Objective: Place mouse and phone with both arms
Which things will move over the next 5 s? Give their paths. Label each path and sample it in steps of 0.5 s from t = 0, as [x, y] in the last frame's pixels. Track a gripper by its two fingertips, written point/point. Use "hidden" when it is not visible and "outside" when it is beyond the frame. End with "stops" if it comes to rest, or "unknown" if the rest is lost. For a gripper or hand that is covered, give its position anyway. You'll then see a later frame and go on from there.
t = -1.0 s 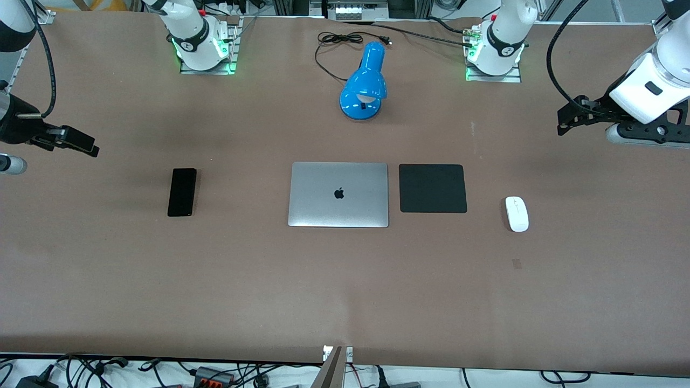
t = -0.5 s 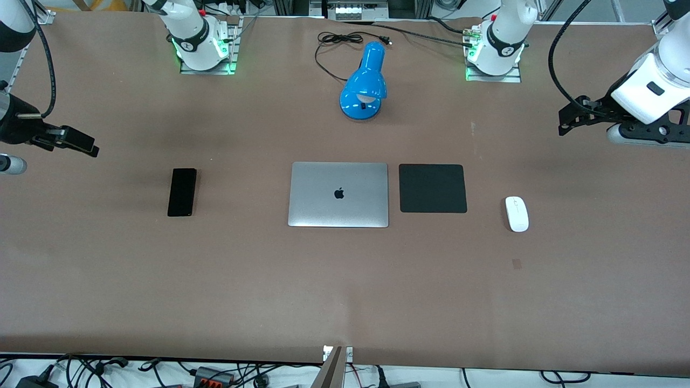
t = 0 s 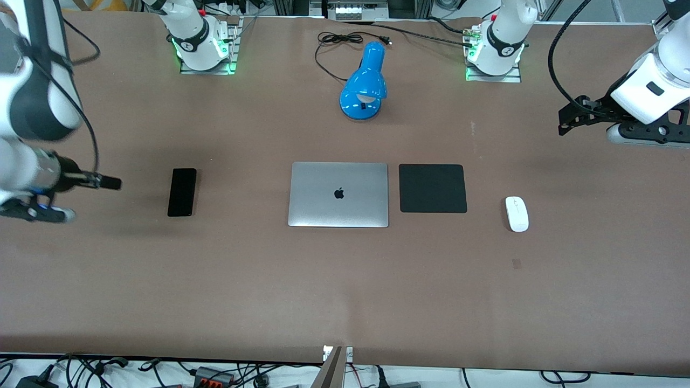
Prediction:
black phone: [182, 192] [182, 192] [182, 192] [182, 192] [182, 192] [182, 192] [182, 192] [194, 192] [215, 191] [237, 192] [249, 193]
white computer mouse: [516, 213] [516, 213] [516, 213] [516, 213] [516, 213] [516, 213] [516, 213] [517, 214] [518, 215] [516, 211] [478, 199]
robot's left gripper: [561, 132]/[604, 135] [555, 127]/[597, 130] [531, 165]/[566, 166] [514, 197]/[545, 198] [503, 211]/[531, 210] [500, 216]/[527, 214] [503, 216]/[530, 214] [505, 217]/[530, 216] [508, 218]/[525, 216] [515, 214]/[534, 213] [460, 201]/[480, 201]
robot's right gripper: [84, 178]/[119, 184] [140, 200]/[169, 205] [164, 198]/[191, 200] [169, 195]/[195, 197] [169, 193]/[196, 195] [170, 192]/[196, 194] [172, 191]/[198, 193] [174, 192]/[195, 194] [204, 192]/[225, 192] [228, 194]/[249, 195] [240, 194]/[261, 196]

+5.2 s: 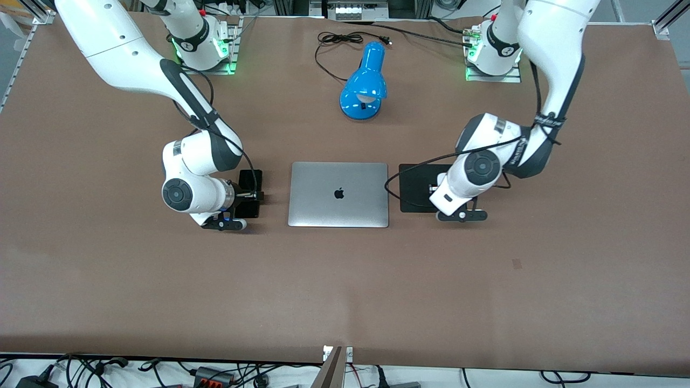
robot's left gripper: [438, 194]/[457, 194] [430, 194]/[448, 193] [427, 194]/[450, 193] [430, 203]/[458, 201] [468, 193]/[502, 193] [537, 173]/[577, 181] [571, 164]/[618, 173] [562, 163]/[609, 166] [564, 129]/[609, 130] stops
robot's right gripper: [241, 194]/[262, 195] [243, 194]/[264, 196] [248, 193]/[269, 194] [245, 195]/[271, 197] [188, 194]/[218, 198] [108, 158]/[142, 167] [37, 124]/[76, 127] [9, 106]/[48, 114] outside/[22, 118] [2, 132]/[42, 139] [23, 142]/[62, 146]

